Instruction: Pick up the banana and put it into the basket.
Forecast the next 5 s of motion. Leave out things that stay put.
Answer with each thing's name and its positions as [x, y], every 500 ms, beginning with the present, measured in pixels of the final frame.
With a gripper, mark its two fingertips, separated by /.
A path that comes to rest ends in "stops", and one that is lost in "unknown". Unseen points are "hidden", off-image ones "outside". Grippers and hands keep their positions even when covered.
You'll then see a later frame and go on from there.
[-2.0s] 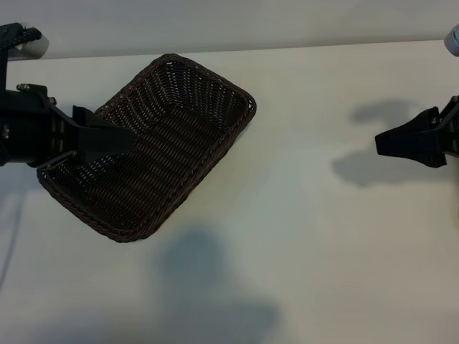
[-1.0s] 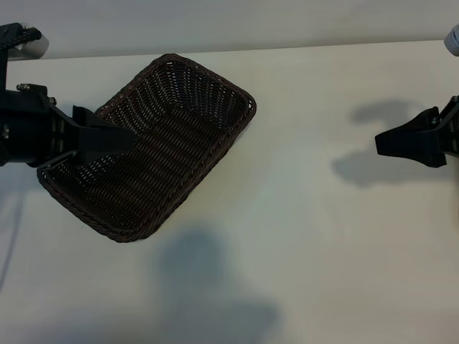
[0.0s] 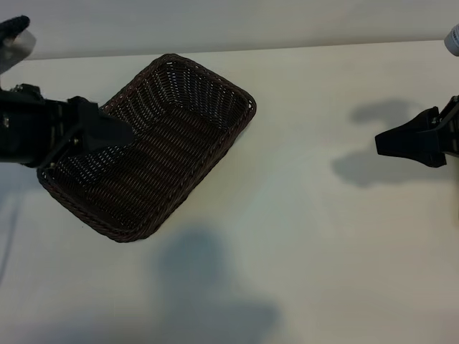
dark brown wicker basket: [148, 148] [148, 148] [148, 148] [148, 148] [148, 148] [148, 148] [148, 148] [151, 145] [157, 141] [169, 135] [188, 125]
robot's left gripper: [99, 141]/[125, 132] [50, 159]/[77, 133] [49, 186]/[77, 158] [49, 207]/[78, 180] [48, 208]/[75, 181] [58, 210]/[83, 183] [68, 216]/[92, 191] [76, 207]/[89, 194] [79, 206]/[89, 196] [86, 190]/[94, 182] [90, 147]/[99, 141]

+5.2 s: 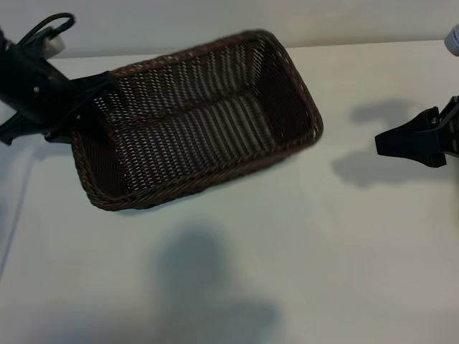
dark brown wicker basket: [194, 122] [215, 137] [246, 154] [262, 160] [269, 163] stops
robot's left gripper: [94, 141]/[104, 136] [113, 128]/[122, 126] [162, 145]/[170, 144] [181, 152]/[189, 151] [184, 153]/[193, 152] [171, 162]/[200, 159] [165, 144]/[195, 140] [103, 110]/[137, 111] [2, 88]/[42, 98] outside outside

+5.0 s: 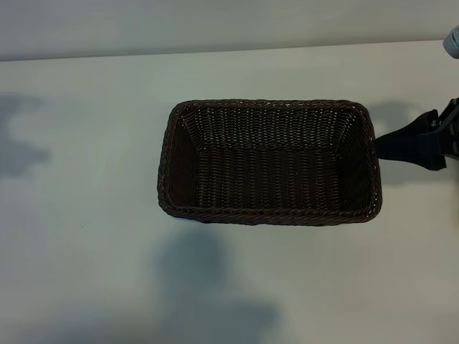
robot's right gripper: [382, 149]/[407, 141] [381, 149]/[407, 141] [381, 148]/[407, 141] [381, 148]/[407, 141] [382, 114]/[409, 110] [398, 95]/[429, 95] outside outside outside outside outside

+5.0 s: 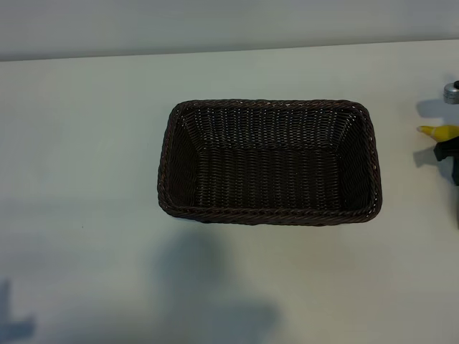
yellow banana: [455, 145] [452, 156] [456, 120] [455, 100] [434, 100] [350, 117] [313, 129] [293, 140] [277, 151] [276, 160] [275, 169]
robot's right gripper: [458, 181]/outside outside outside outside [452, 116]/outside [347, 122]/[370, 111] [286, 134]/[300, 114] [279, 131]/[288, 109] [279, 156]/[287, 136] [277, 159]/[287, 134] [281, 163]/[296, 134]

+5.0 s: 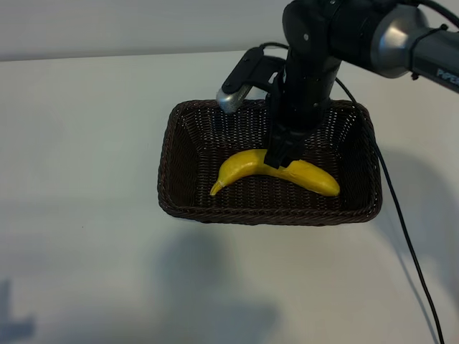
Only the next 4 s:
robot's right gripper: [281, 163]/[296, 134] [305, 119]/[323, 89] [388, 82]/[421, 71] [453, 87]/outside outside outside outside outside outside

